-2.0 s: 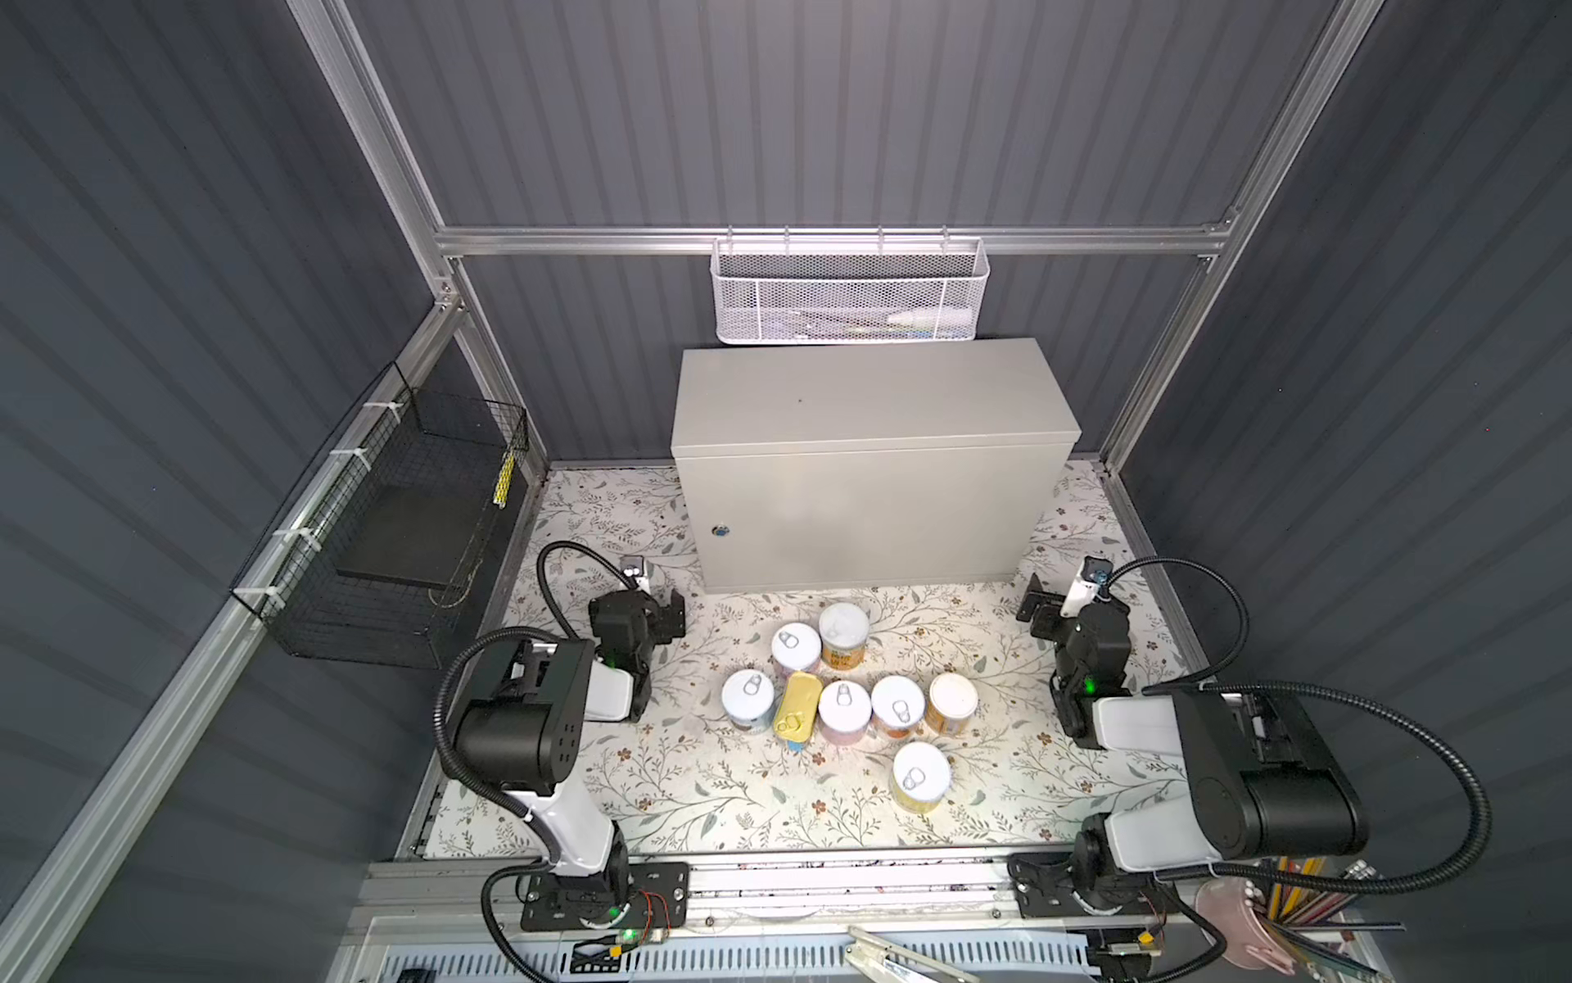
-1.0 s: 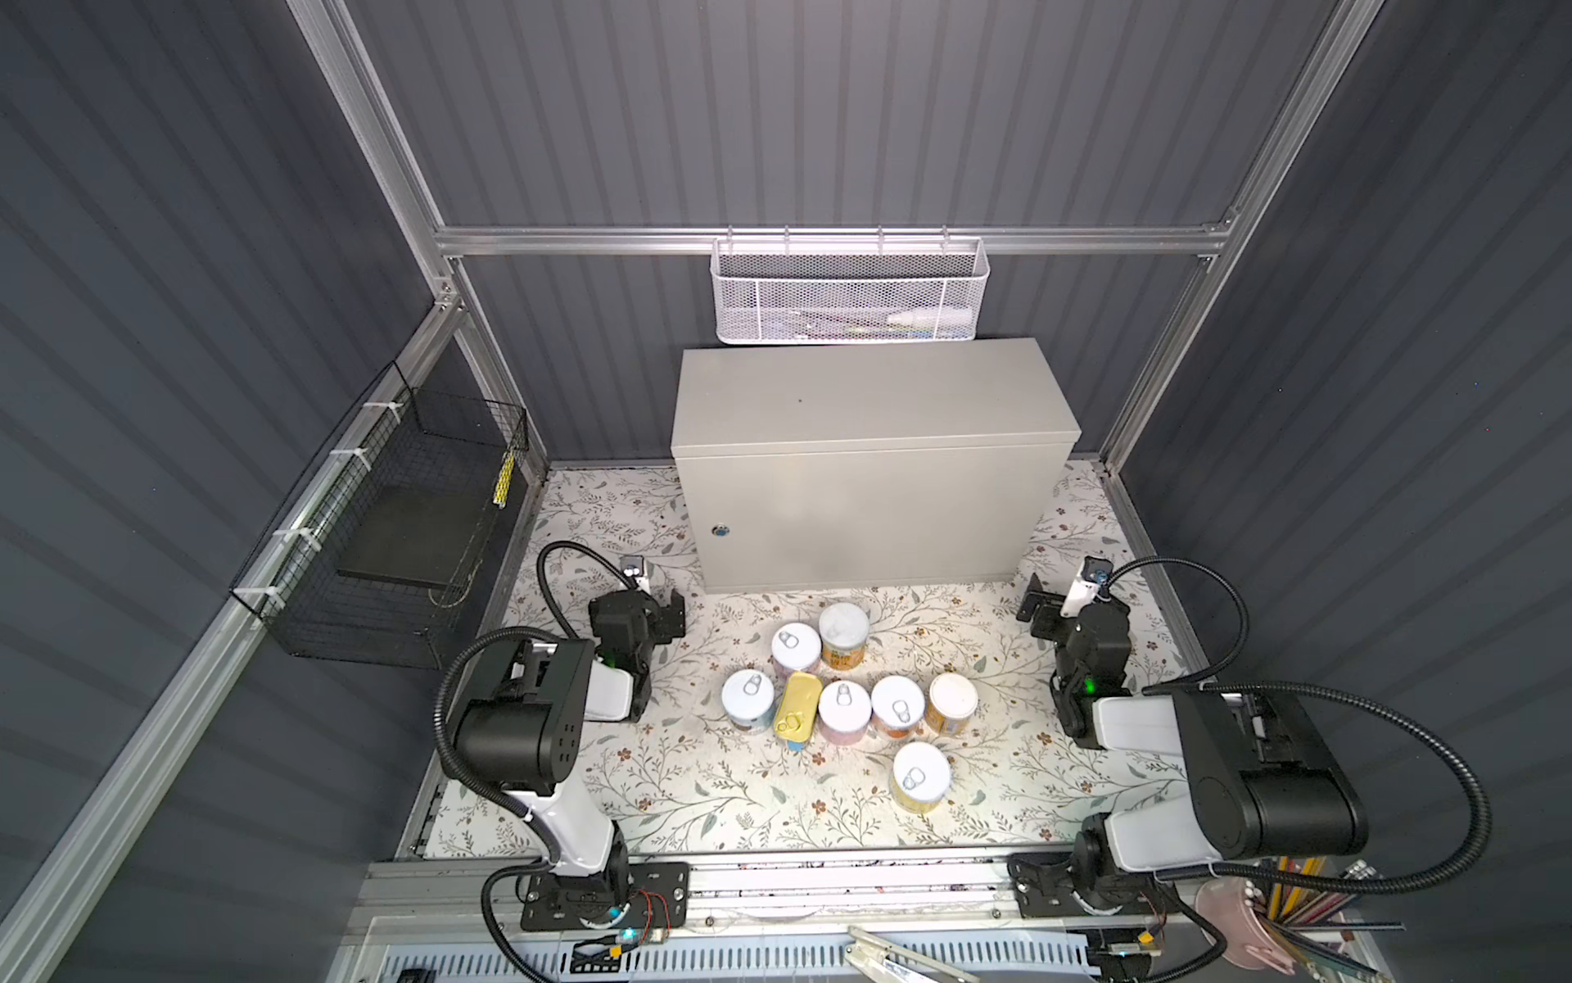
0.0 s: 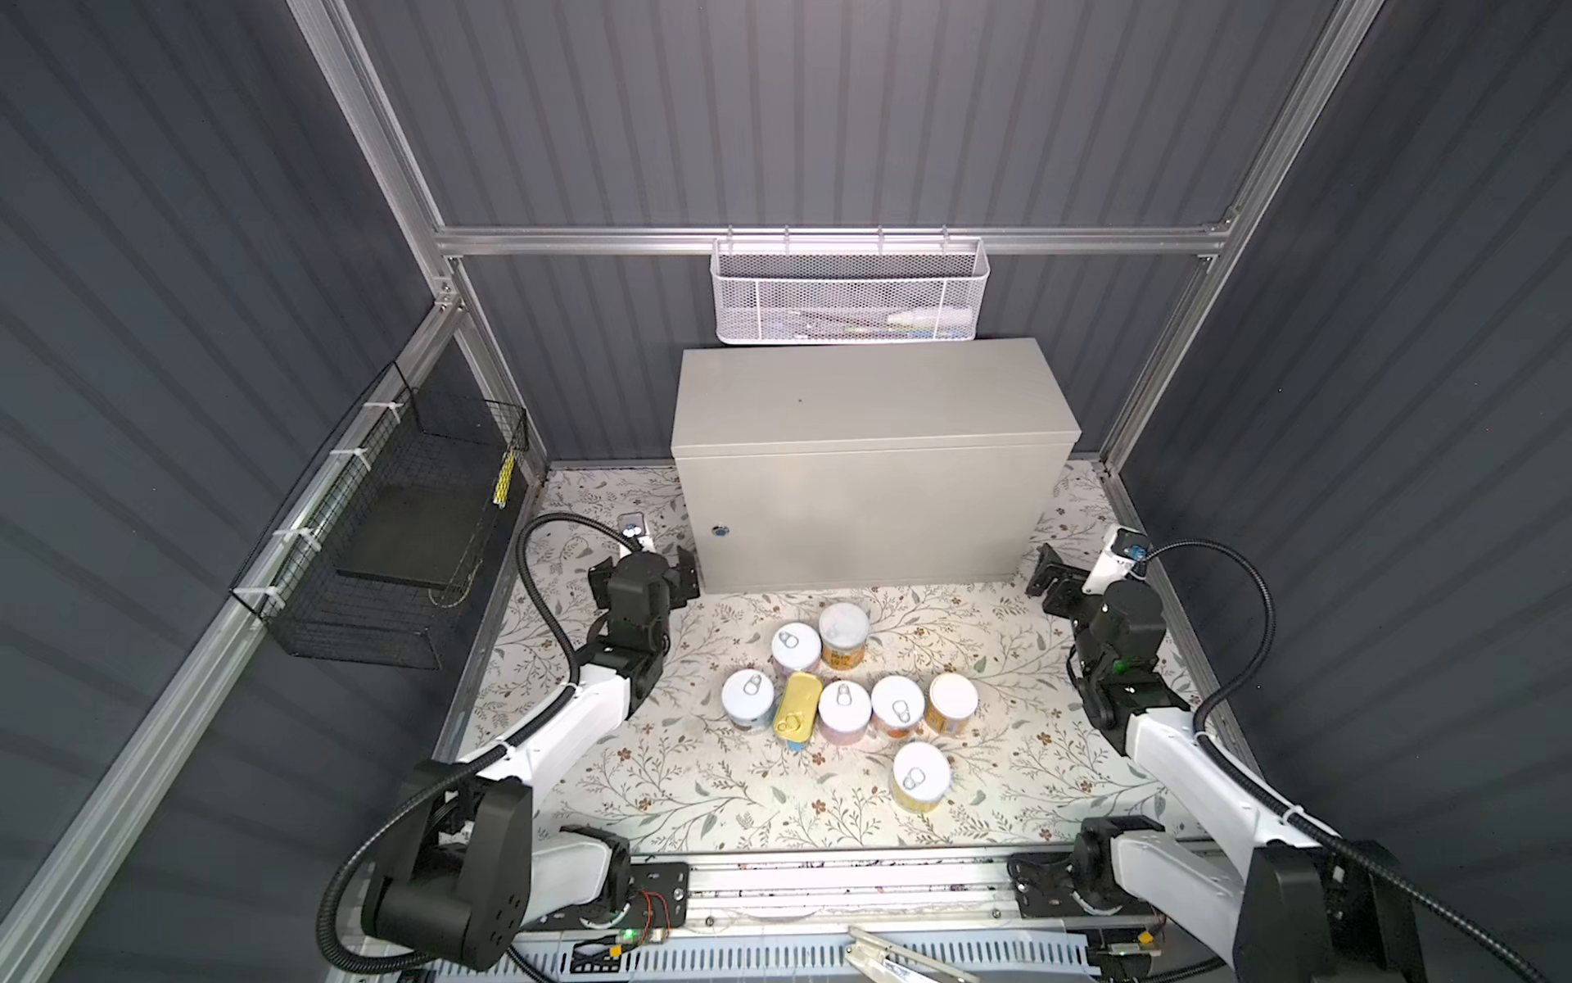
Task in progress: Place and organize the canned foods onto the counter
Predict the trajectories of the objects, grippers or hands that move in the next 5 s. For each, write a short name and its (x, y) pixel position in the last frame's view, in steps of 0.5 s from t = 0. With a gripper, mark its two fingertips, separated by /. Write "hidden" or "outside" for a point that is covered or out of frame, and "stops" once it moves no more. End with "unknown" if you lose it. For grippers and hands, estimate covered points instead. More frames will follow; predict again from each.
robot's left gripper: (609, 561)/(673, 550) (610, 582)/(677, 569) (620, 605)/(685, 593) (636, 617)/(698, 607) (637, 617)/(700, 606) (638, 618)/(700, 608) (638, 619)/(700, 608) (643, 619)/(704, 609) stops
robot's right gripper: (1048, 543)/(1112, 557) (993, 572)/(1044, 581) (960, 660)/(1023, 657) (915, 740)/(977, 724) (893, 758)/(956, 746) (892, 768)/(955, 759) (892, 778)/(946, 768) (893, 778)/(941, 768) (889, 772)/(937, 764) (891, 749)/(938, 745) (874, 698)/(919, 694)

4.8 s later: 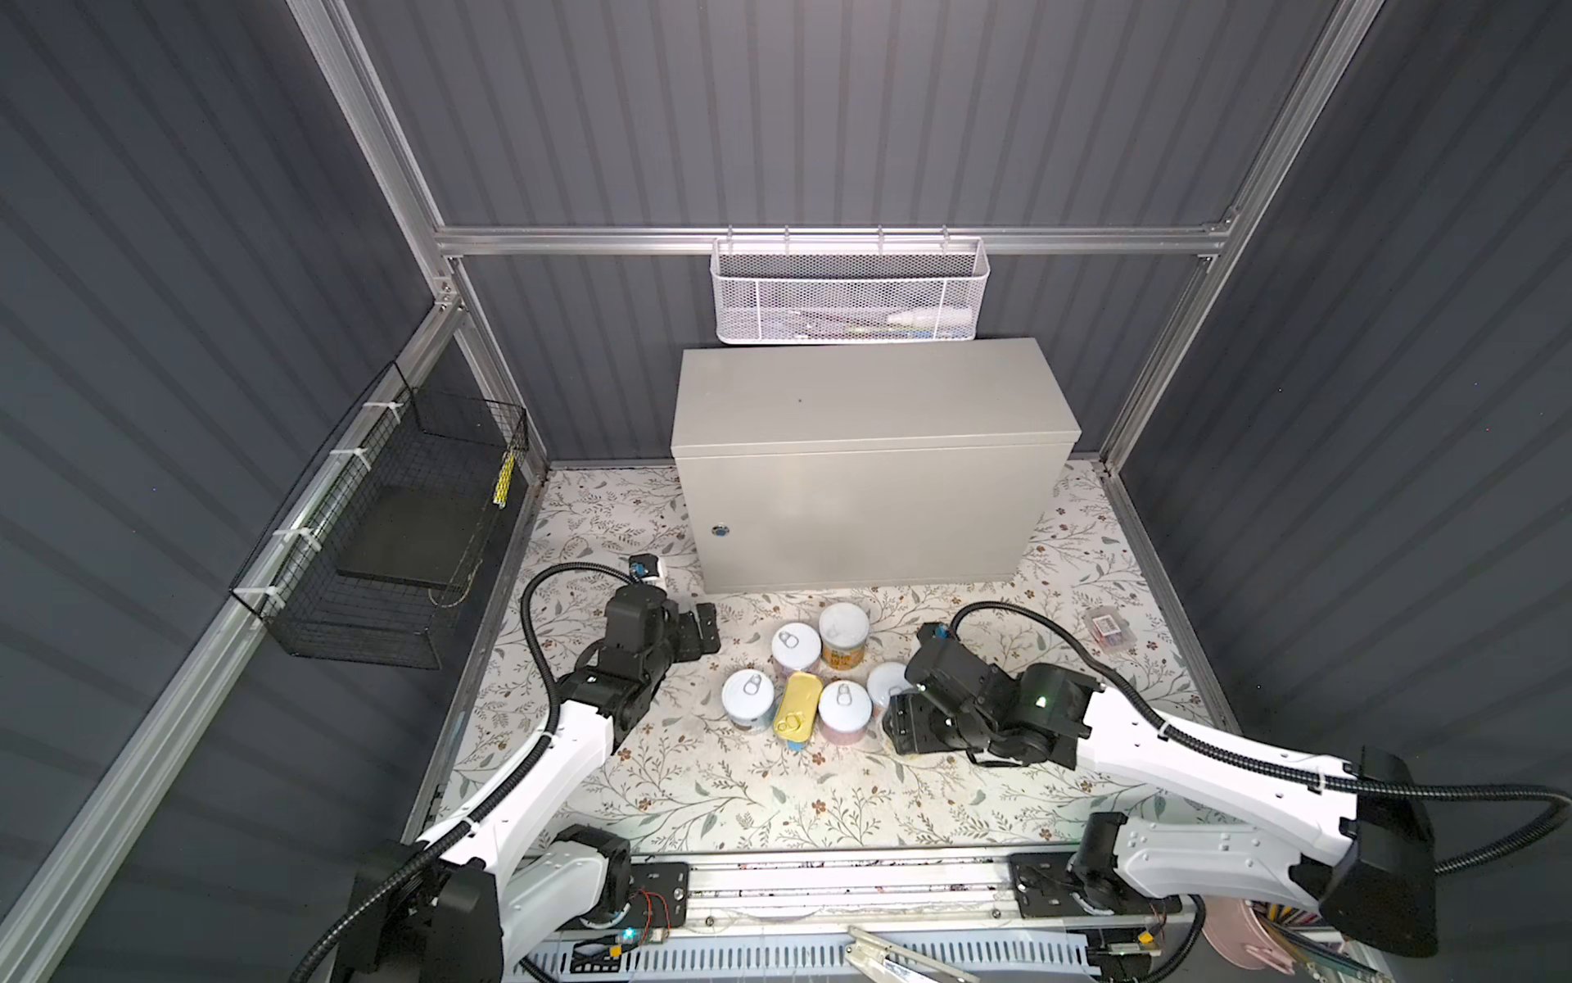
yellow pull-tab can: hidden (895, 684) (903, 664) (907, 656) (901, 668) (904, 671) (904, 668) (903, 663) (896, 651) (885, 631) (886, 590)
robot's left gripper: (652, 617)/(713, 609) (662, 612)/(721, 606) (725, 612)/(782, 627) (830, 646)/(869, 699) (879, 646)/(907, 707) (895, 645)/(920, 700) (903, 648)/(924, 694) (900, 644)/(924, 687) (882, 632)/(913, 670) (862, 624)/(898, 658) (861, 580)/(902, 614)
robot's right gripper: (886, 724)/(932, 720) (871, 673)/(916, 671) (876, 639)/(919, 639) (896, 638)/(937, 641) (891, 655)/(929, 660) (889, 658)/(926, 664) (888, 656)/(924, 663) (887, 650)/(922, 658) (888, 641)/(932, 650) (916, 639)/(967, 646) (934, 640)/(986, 642)

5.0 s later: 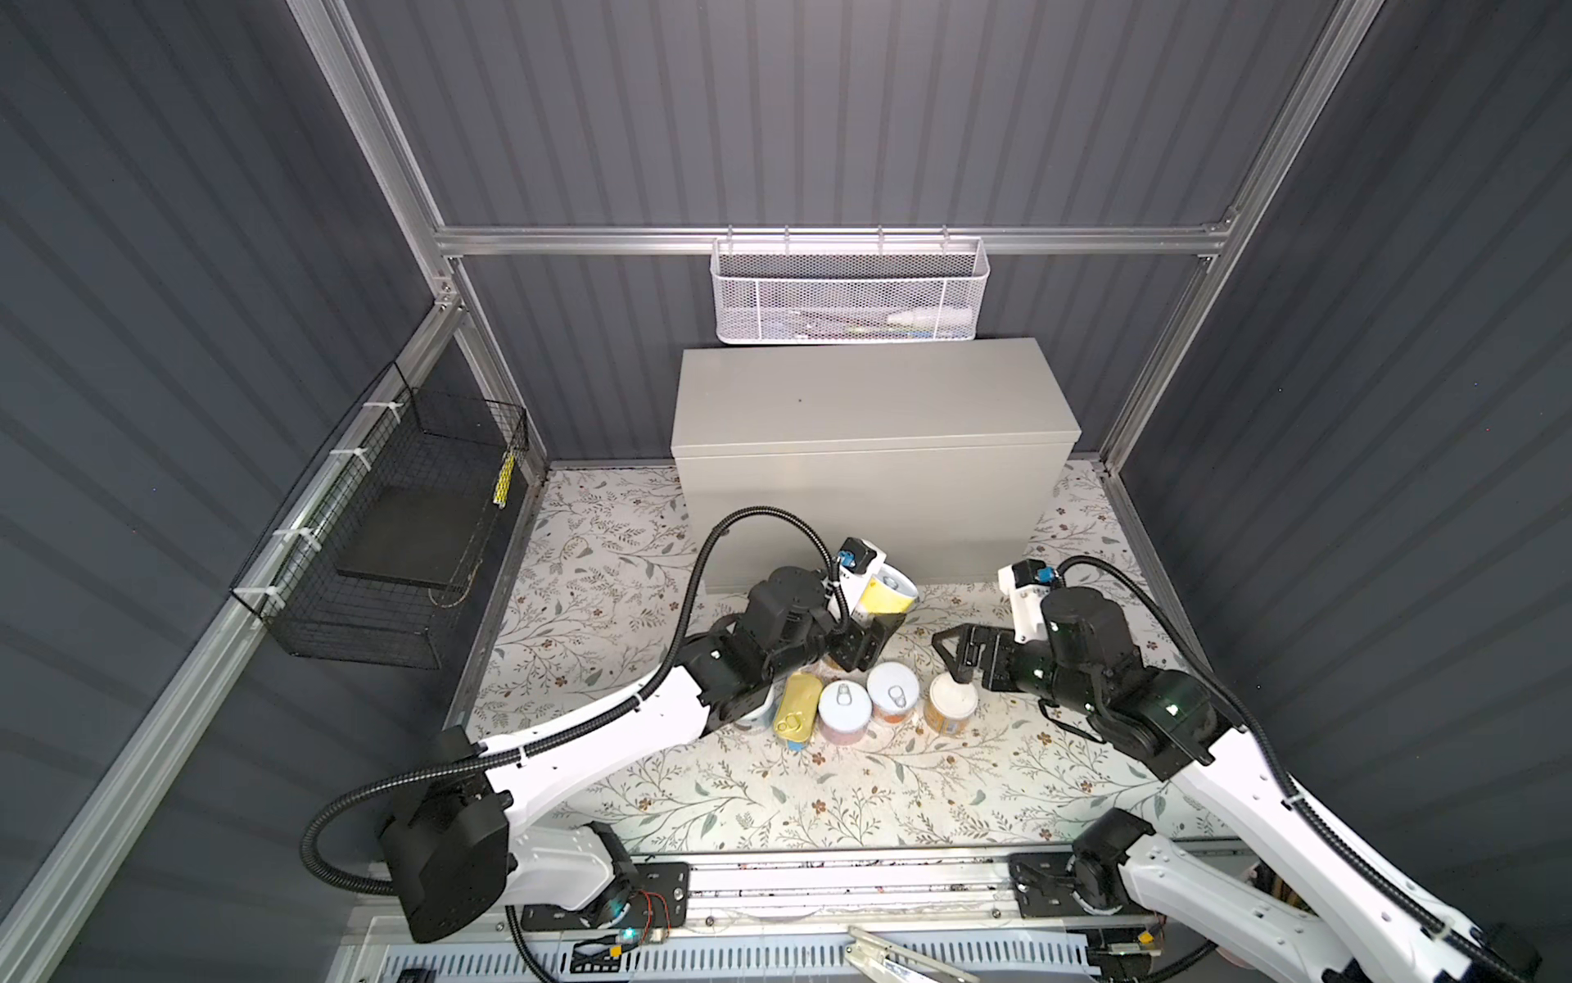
yellow pull-tab can: (887, 597) (869, 490) (809, 377) (743, 337) (724, 339) stops
robot's left gripper: (862, 584)/(902, 618) (842, 491)/(895, 522) (753, 352)/(815, 370) (713, 335)/(768, 347) (681, 344)/(728, 346) (697, 341)/(742, 345) (693, 345)/(752, 350) (671, 326)/(736, 332) (652, 405)/(720, 400) (678, 487)/(743, 485) (693, 577)/(754, 578)
robot's right gripper: (932, 640)/(985, 643) (944, 650)/(996, 650) (960, 665)/(1012, 663) (957, 671)/(1010, 670) (959, 678)/(1013, 680) (960, 677)/(1013, 681) (961, 674)/(1016, 680) (965, 676)/(1018, 682) (956, 696)/(1007, 700) (949, 699)/(1001, 702) (936, 724)/(994, 727)

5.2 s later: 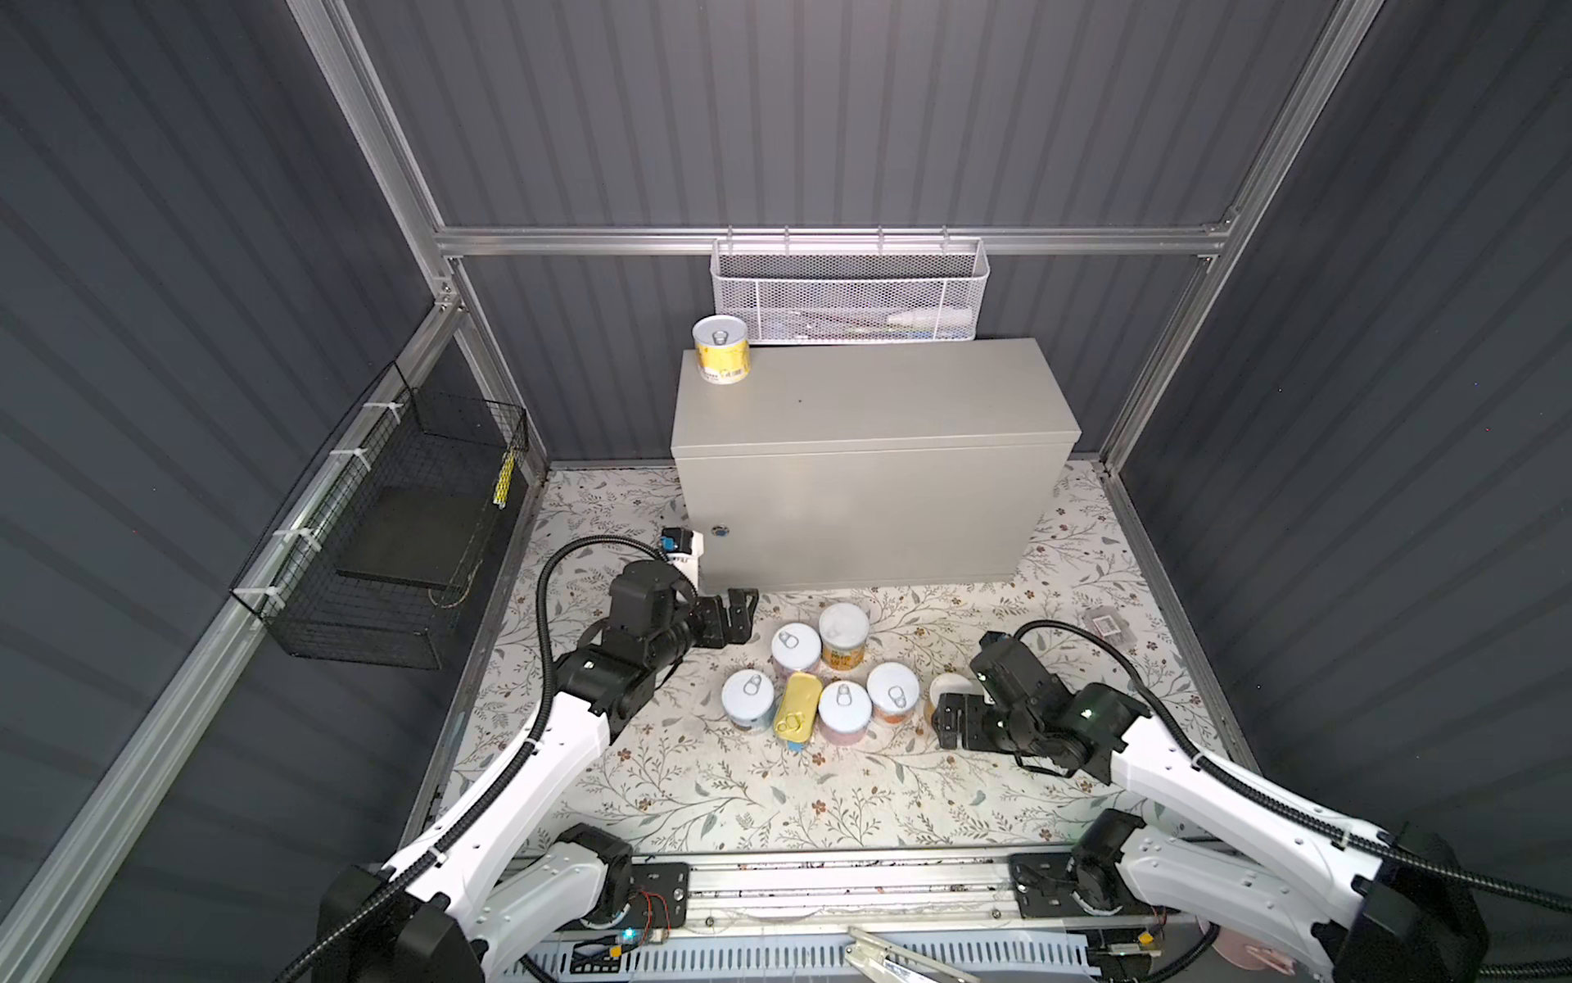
orange can with white lid: (951, 703) (951, 703) (951, 703) (951, 703) (951, 703) (943, 686) (928, 659) (906, 654) (879, 651) (855, 659) (833, 664)
robot's left gripper: (697, 593)/(756, 594) (717, 597)/(772, 607) (726, 602)/(779, 618) (727, 599)/(780, 616) (729, 601)/(781, 618) (737, 603)/(786, 623) (744, 609)/(791, 630) (767, 613)/(805, 642) (794, 623)/(824, 661) (819, 644)/(844, 691) (822, 651)/(847, 697)
robot's right gripper: (934, 718)/(993, 722) (924, 692)/(975, 699) (929, 695)/(978, 703) (930, 695)/(976, 702) (932, 694)/(975, 700) (925, 678)/(967, 682) (915, 654)/(957, 657) (897, 645)/(937, 647) (869, 641)/(907, 641) (848, 651)/(884, 650) (825, 655)/(860, 653)

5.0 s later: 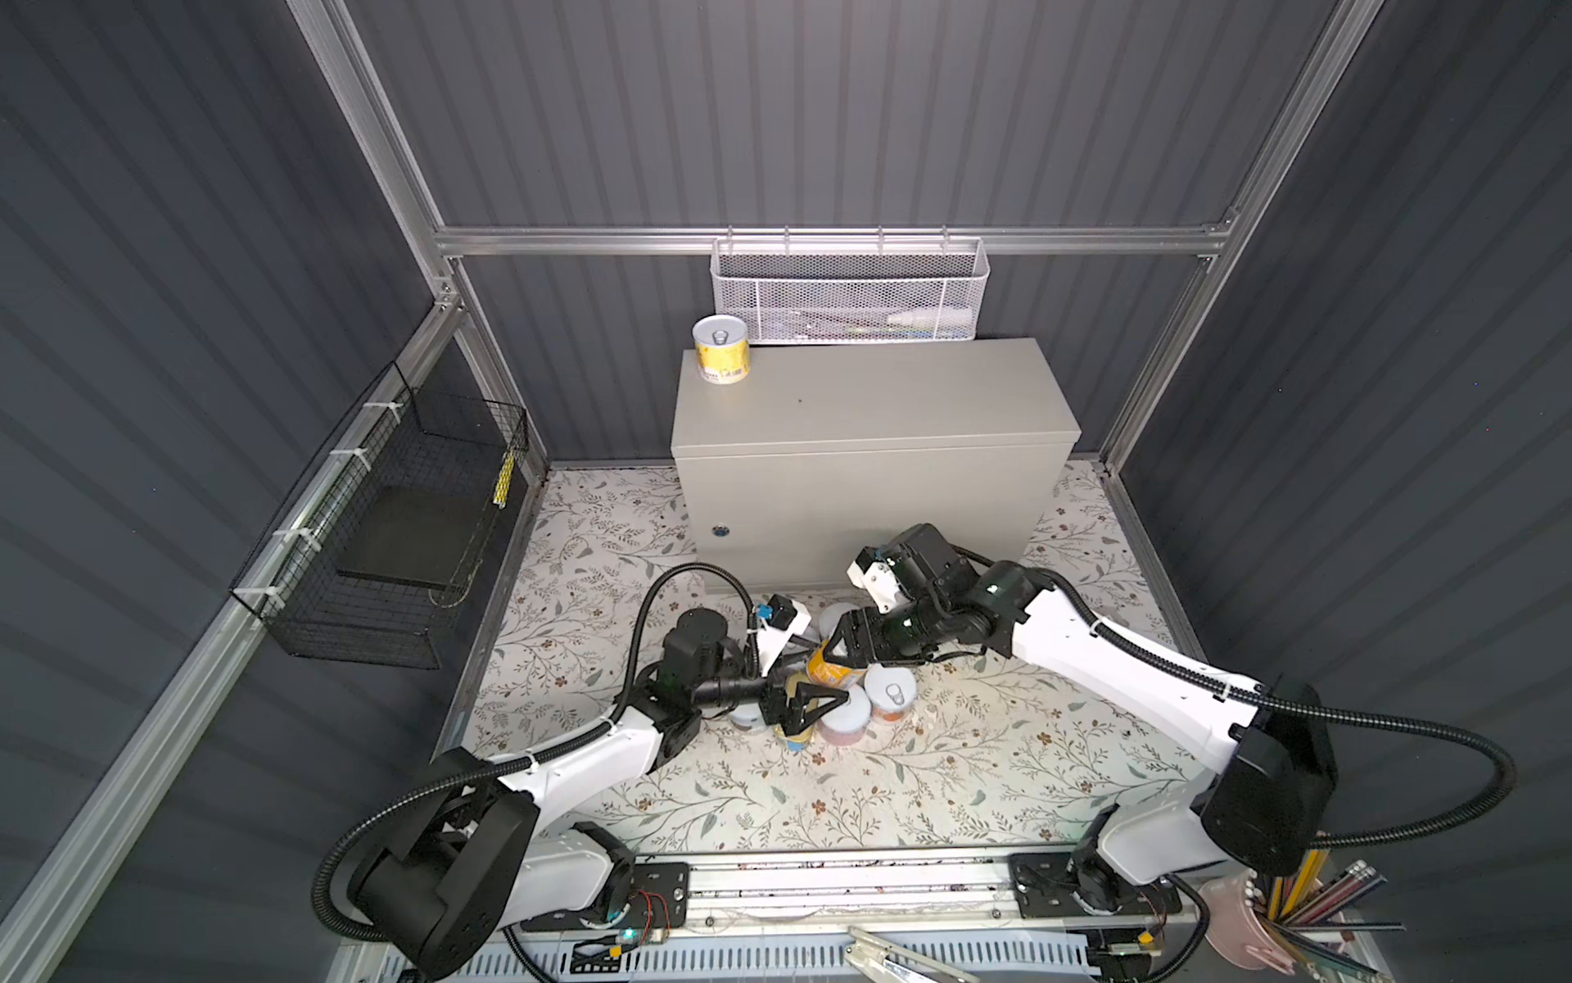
orange can with white lid: (833, 664) (825, 664) (823, 661) (822, 658) (820, 652) (818, 646) (814, 621) (802, 579) (798, 531) (798, 464) (789, 391)
robot's left gripper: (822, 651)/(847, 697) (825, 653)/(848, 694) (827, 659)/(845, 688) (826, 656)/(845, 686) (818, 647)/(840, 674) (812, 646)/(836, 672) (806, 624)/(834, 647) (791, 591)/(825, 610) (784, 548)/(821, 564) (792, 469)/(835, 481) (764, 399)/(814, 411)
robot's right gripper: (825, 655)/(860, 653) (817, 656)/(852, 655) (812, 654)/(846, 653) (811, 652)/(846, 651) (810, 650)/(861, 648) (839, 660)/(891, 657) (877, 664)/(927, 661) (891, 668)/(940, 659) (887, 656)/(933, 644) (888, 670)/(928, 654) (896, 693)/(934, 676)

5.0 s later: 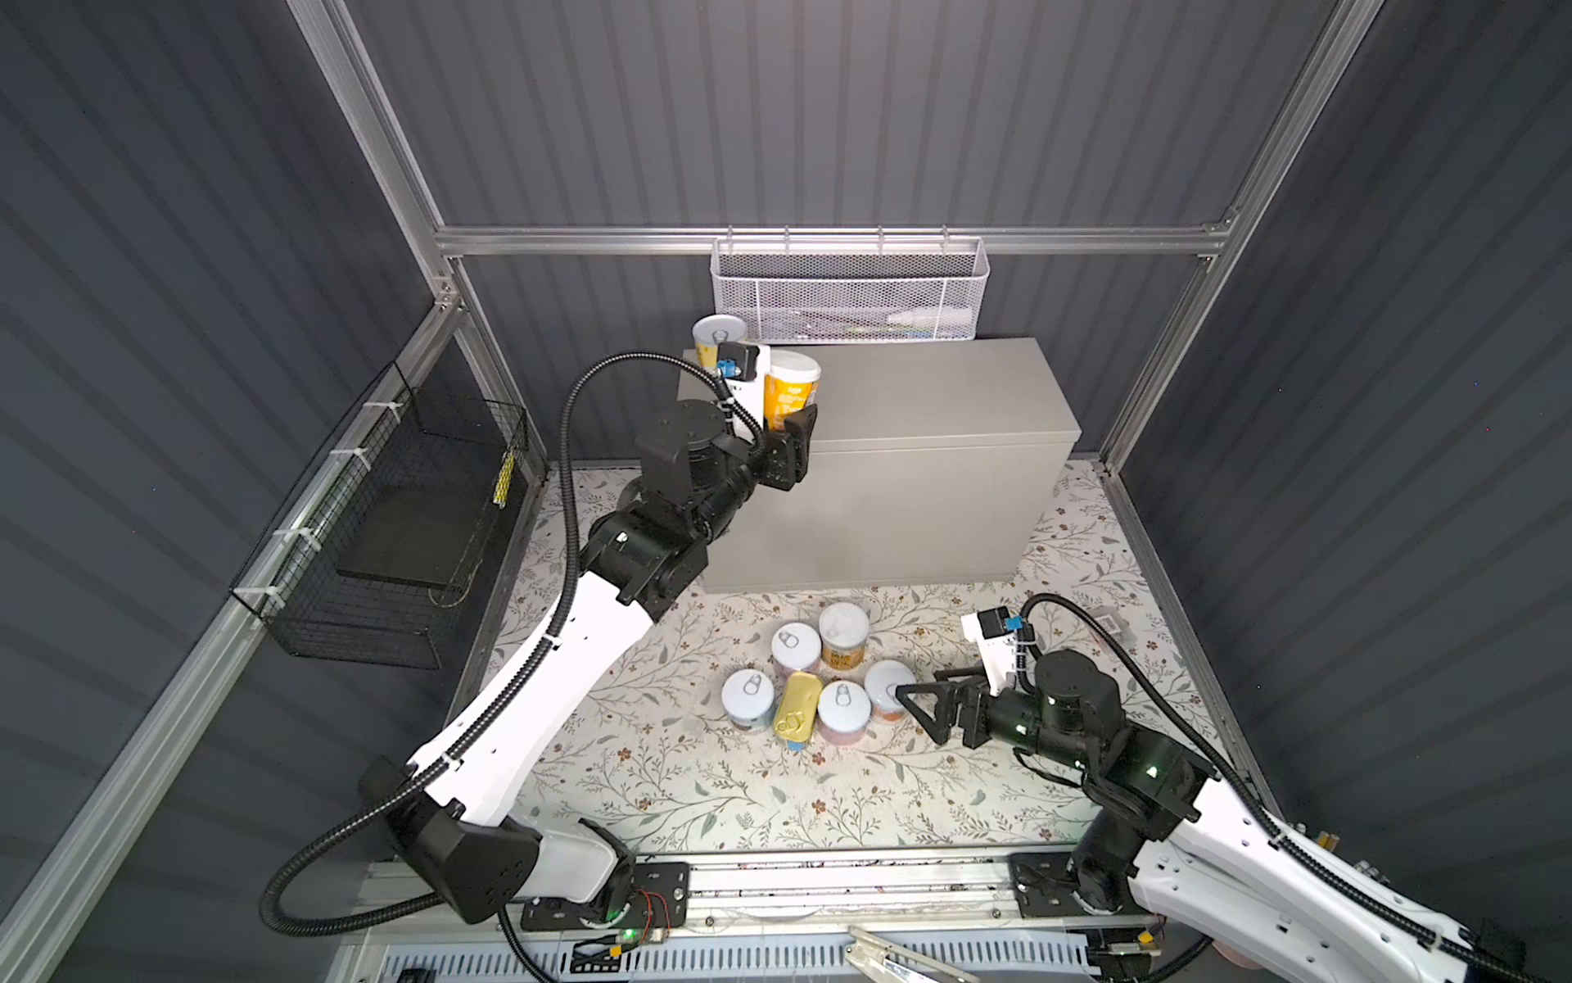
orange can with white lid: (789, 391) (759, 387) (729, 384) (723, 385) stops
robot's left gripper: (764, 399)/(814, 411) (699, 383)/(749, 386) (696, 392)/(744, 394) (702, 398)/(747, 399) (688, 388)/(755, 388) (695, 387)/(762, 388) (679, 412)/(748, 411) (646, 472)/(717, 466) (647, 577)/(715, 572) (664, 654)/(727, 650) (685, 669)/(746, 669)
robot's right gripper: (896, 693)/(934, 676) (902, 697)/(937, 679) (902, 697)/(941, 681) (911, 694)/(954, 680) (915, 698)/(960, 685) (918, 696)/(965, 685) (921, 694)/(970, 685) (940, 688)/(988, 680) (934, 692)/(983, 685) (911, 690)/(961, 687) (897, 674)/(949, 671)

